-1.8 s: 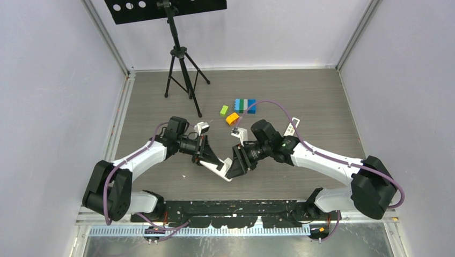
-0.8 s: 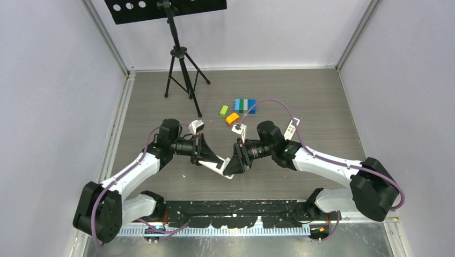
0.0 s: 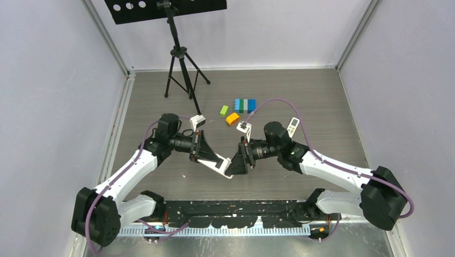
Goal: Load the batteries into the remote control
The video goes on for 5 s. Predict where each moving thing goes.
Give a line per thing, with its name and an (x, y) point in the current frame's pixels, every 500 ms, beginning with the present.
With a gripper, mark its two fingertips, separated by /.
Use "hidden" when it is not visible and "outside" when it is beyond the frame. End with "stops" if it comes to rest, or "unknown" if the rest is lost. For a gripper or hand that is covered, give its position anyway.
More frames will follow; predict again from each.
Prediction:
wide white remote control: (215, 167) (215, 167) (215, 167) (214, 158) (208, 157) (199, 160) (205, 159) (210, 156) stops
square white battery cover: (229, 163) (229, 163) (229, 163) (229, 163) (229, 163) (229, 163) (236, 155) (244, 152) (245, 147) (230, 143) (227, 143)
robot's left gripper: (219, 161)/(220, 160) (219, 161)/(220, 160) (219, 161)/(219, 161) (216, 156)/(218, 155) (200, 152)/(203, 151) (200, 158)/(203, 157) (206, 157)/(209, 156) (204, 155)/(214, 150) (189, 155)/(205, 149) (211, 141)/(223, 135) (228, 143)/(229, 142)
robot's right gripper: (225, 173)/(228, 165) (227, 174)/(228, 170) (227, 172)/(228, 170) (227, 156)/(232, 153) (231, 151)/(238, 151) (232, 160)/(235, 159) (239, 154)/(239, 154) (250, 150)/(250, 150) (250, 147)/(250, 147) (233, 142)/(233, 142) (230, 143)/(230, 143)

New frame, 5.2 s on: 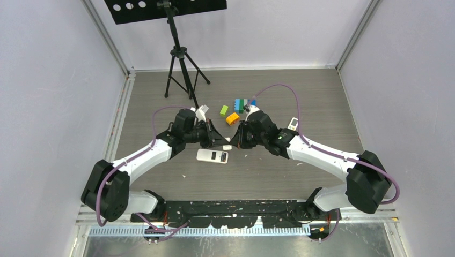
square white battery cover: (227, 143) (225, 134) (238, 122) (240, 122) (240, 122) (240, 123) (240, 123) (242, 122) (243, 122) (240, 121) (235, 121)
robot's left gripper: (228, 143)/(228, 143) (226, 137)/(226, 137) (238, 121)/(238, 121) (243, 121)/(243, 121) (242, 121)/(242, 122) (242, 121)/(243, 122) (235, 120)/(243, 143) (227, 128)/(238, 137) (235, 129)/(243, 129) (241, 125)/(243, 123) (240, 123)/(240, 123)
robot's right gripper: (231, 143)/(231, 143) (238, 133)/(246, 136) (239, 116)/(242, 125) (240, 117)/(240, 118) (238, 115)/(238, 119) (238, 117)/(238, 118) (239, 116)/(239, 117) (244, 115)/(244, 116) (242, 110)/(242, 110) (240, 107)/(240, 108) (240, 109)/(240, 116)

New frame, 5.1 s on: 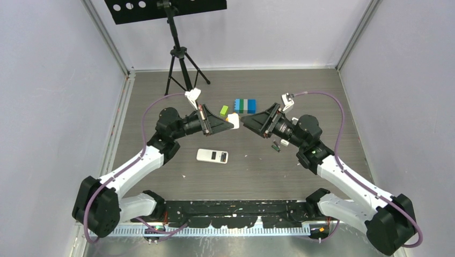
square white battery cover: (233, 121) (233, 133) (230, 140) (227, 148) (225, 155) stops
robot's left gripper: (234, 125)/(234, 125) (232, 136)/(232, 136) (232, 137)/(232, 137) (207, 139)/(220, 136) (190, 159)/(203, 154) (190, 159)/(201, 156) (191, 159)/(201, 155) stops
robot's right gripper: (241, 119)/(244, 123) (238, 131)/(241, 132) (234, 133)/(234, 133) (232, 138)/(232, 138) (224, 154)/(225, 155) (222, 149)/(222, 149) stops

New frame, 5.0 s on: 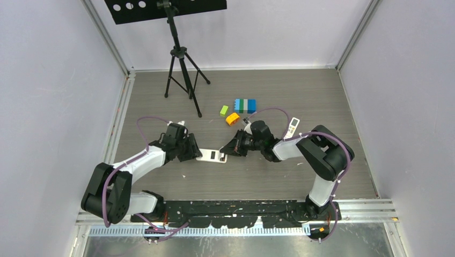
robot's left gripper: (194, 157)/(201, 154) (194, 157)/(201, 154) (194, 157)/(201, 155) (193, 157)/(201, 155) (192, 157)/(200, 155) (195, 156)/(200, 155) (197, 156)/(200, 155) (189, 145)/(202, 141) (182, 130)/(200, 126) (184, 134)/(202, 131) (185, 136)/(203, 132)
robot's right gripper: (221, 151)/(221, 151) (221, 153)/(222, 153) (221, 153)/(222, 154) (222, 153)/(226, 156) (226, 156)/(229, 158) (226, 156)/(227, 156) (226, 157)/(226, 157) (226, 152)/(232, 154) (280, 124)/(295, 131) (284, 134)/(297, 140) (286, 134)/(293, 138)

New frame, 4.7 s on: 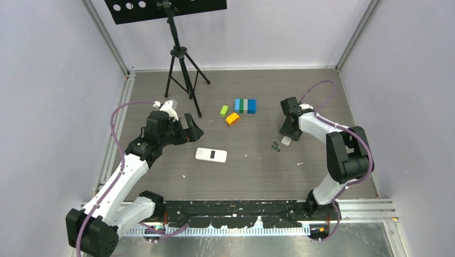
slim white remote control: (290, 131) (291, 131) (272, 125) (253, 119) (231, 119) (212, 130) (207, 133) (204, 136) (204, 135) (207, 125) (205, 122)
narrow white battery cover: hidden hidden hidden hidden (233, 132) (217, 143) (212, 144) (209, 147) (209, 146) (212, 137) (212, 133)
robot's left gripper: (184, 135)/(202, 131) (186, 136)/(203, 132) (186, 137)/(204, 133) (191, 137)/(207, 133) (214, 125)/(219, 123) (216, 122)/(216, 122) (206, 128)/(210, 125) (202, 135)/(206, 132) (199, 133)/(208, 126) (206, 127)/(210, 125) (208, 126)/(209, 125)
robot's right gripper: (286, 135)/(293, 138) (286, 134)/(293, 138) (285, 135)/(292, 139) (272, 125)/(277, 130) (228, 134)/(230, 135) (216, 139)/(216, 140) (210, 139)/(221, 139) (206, 150)/(217, 145) (208, 144)/(211, 143) stops

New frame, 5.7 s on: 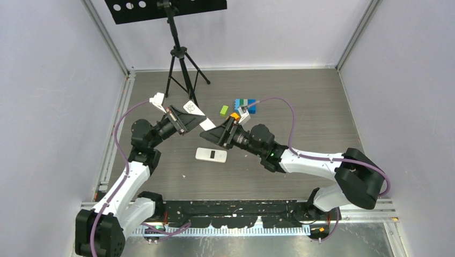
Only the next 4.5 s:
slim white remote control: (201, 118) (198, 116) (196, 115) (198, 116) (194, 113) (196, 116) (196, 124) (198, 129) (213, 137) (221, 142)
narrow white battery cover: (210, 128) (208, 126) (207, 125) (211, 126) (217, 126) (217, 133) (200, 160) (186, 169) stops
robot's left gripper: (205, 117)/(205, 116) (202, 113)/(201, 112) (201, 111)/(200, 110) (202, 113)/(201, 111) (197, 110)/(196, 108) (197, 113)/(197, 112) (197, 123)/(199, 121) (196, 127)/(198, 126) (219, 137)/(220, 138) (227, 143)/(227, 144)
robot's right gripper: (202, 133)/(207, 136) (203, 119)/(208, 123) (202, 116)/(203, 118) (206, 118)/(208, 120) (213, 117)/(215, 121) (214, 122)/(215, 124) (214, 125)/(214, 125) (220, 138)/(228, 143) (223, 152)/(231, 149) (219, 158)/(219, 157)

